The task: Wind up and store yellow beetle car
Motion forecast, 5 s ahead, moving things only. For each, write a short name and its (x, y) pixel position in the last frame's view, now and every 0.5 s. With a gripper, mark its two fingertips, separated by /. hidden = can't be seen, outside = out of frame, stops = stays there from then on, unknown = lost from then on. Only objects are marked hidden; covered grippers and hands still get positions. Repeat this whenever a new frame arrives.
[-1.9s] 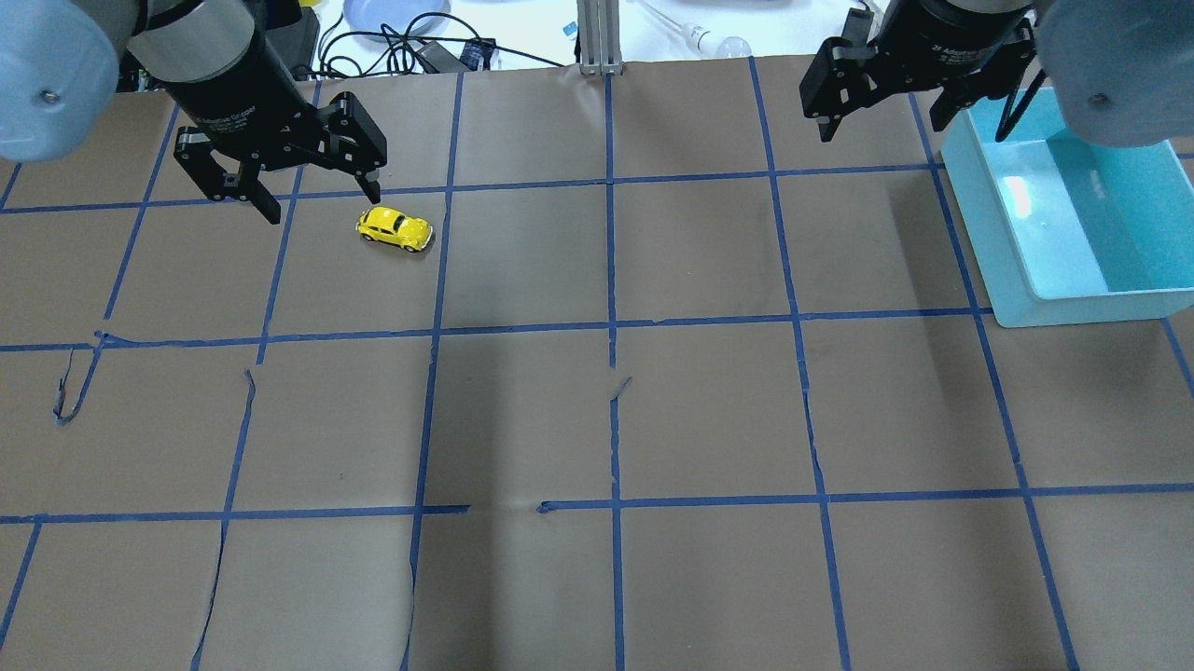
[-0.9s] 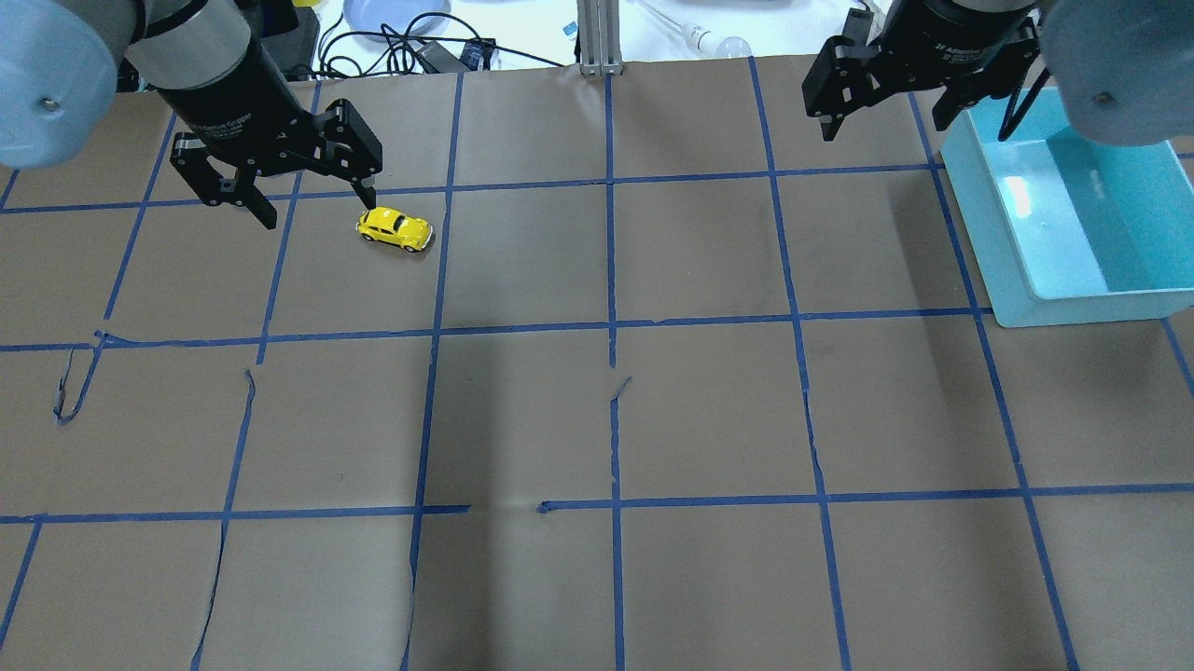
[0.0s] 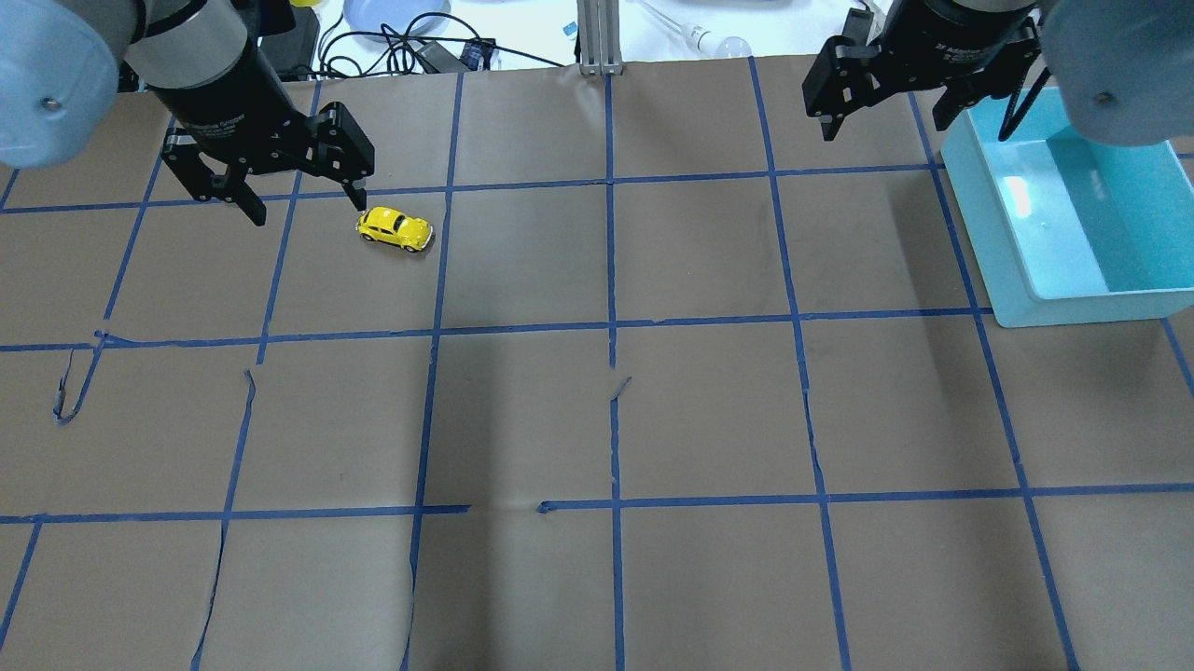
robot's left gripper: (268, 219)/(359, 203) (264, 219)/(356, 205) (265, 214)/(356, 200) (250, 203)/(333, 175) (273, 214)/(335, 169) (319, 243)/(359, 192) (346, 246)/(372, 195) (362, 251)/(383, 200) (369, 258)/(390, 208) (371, 253)/(389, 209) (374, 237)/(384, 213)

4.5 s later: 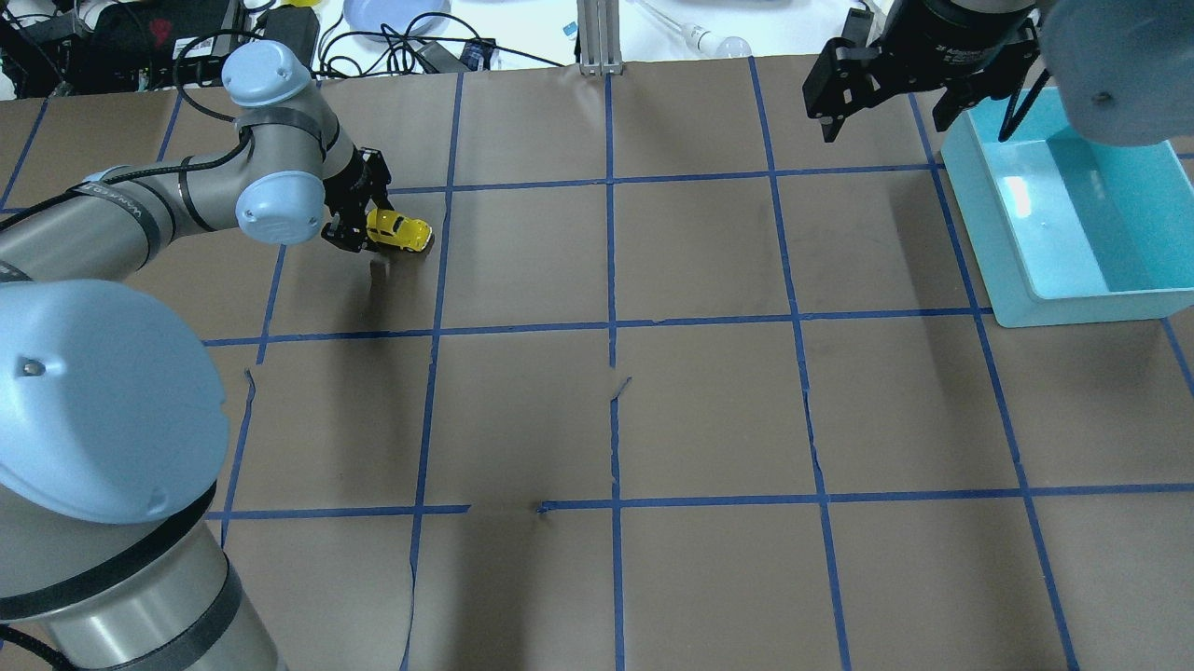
yellow beetle toy car: (395, 229) (416, 226) (437, 224) (457, 222) (465, 225) (452, 229) (422, 230) (394, 232) (368, 234) (343, 236) (320, 239)
robot's left gripper: (371, 253)/(390, 209) (374, 237)/(384, 213) (400, 233)/(407, 207) (443, 234)/(446, 208) (453, 238)/(455, 212) (437, 243)/(440, 218) (407, 244)/(410, 219) (378, 246)/(382, 222) (349, 246)/(352, 222) (328, 251)/(329, 227) (305, 255)/(307, 230)

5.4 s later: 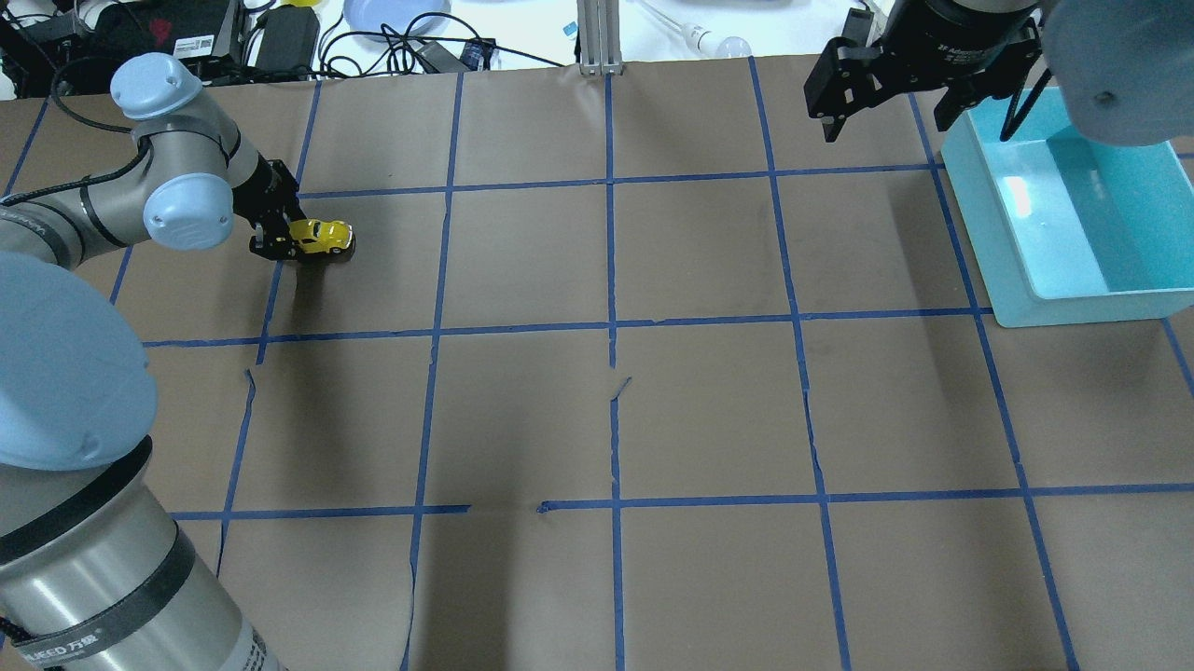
yellow beetle toy car: (317, 239) (454, 227) (768, 197) (903, 180) stops
robot's left gripper: (302, 256)/(305, 229) (295, 251)/(303, 202) (271, 229)/(306, 183) (235, 187)/(291, 152) (205, 153)/(280, 132) (226, 142)/(314, 128) (225, 188)/(316, 183) (218, 214)/(310, 215) (230, 227)/(320, 223) (235, 236)/(323, 228) (232, 241)/(321, 232)
robot's right gripper: (833, 133)/(935, 122) (833, 133)/(935, 122) (833, 133)/(935, 123) (833, 133)/(935, 122) (817, 135)/(915, 126) (826, 148)/(909, 131) (890, 168)/(938, 128) (900, 164)/(920, 111) (916, 182)/(913, 127) (916, 183)/(912, 128) (904, 194)/(901, 141)

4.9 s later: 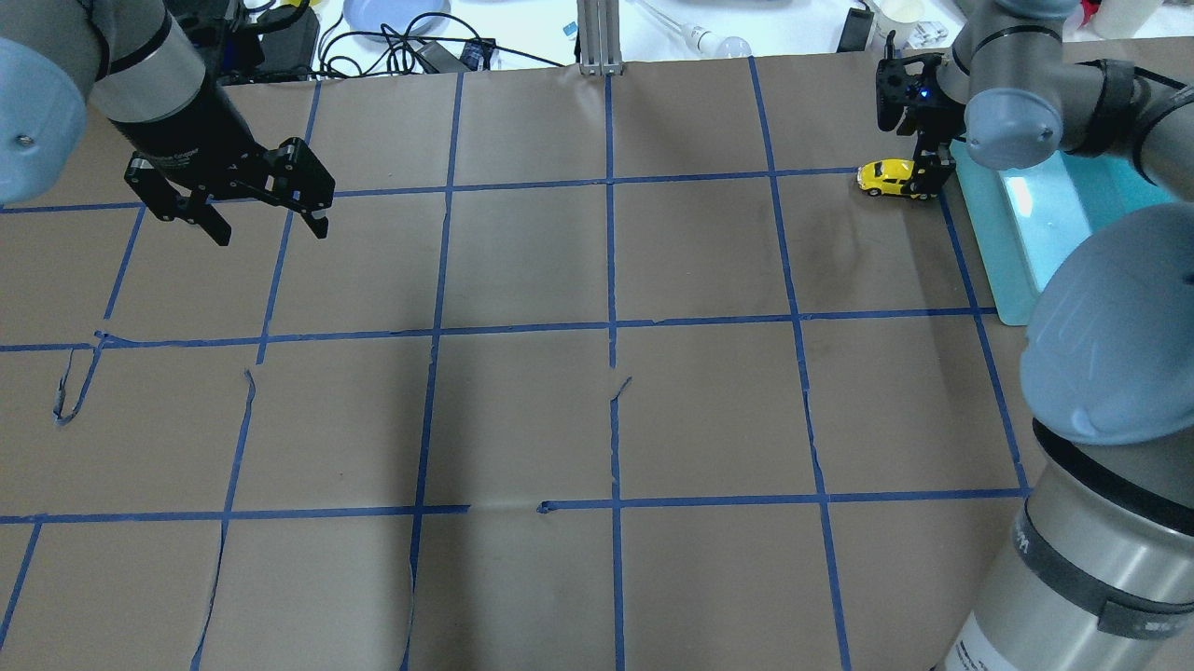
yellow beetle toy car: (895, 179) (895, 179) (903, 179) (920, 166) (977, 171) (1033, 175) (1076, 181) (1066, 192) (1056, 203) (1048, 211) (1048, 211)
robot's right gripper: (905, 192)/(902, 139) (895, 197)/(892, 150) (901, 182)/(900, 158) (914, 164)/(914, 140) (994, 131)/(993, 105) (1083, 158)/(1077, 134) (1079, 189)/(1070, 165) (1065, 212)/(1055, 180) (1094, 192)/(1088, 133) (946, 157)/(977, 103) (793, 145)/(860, 100)

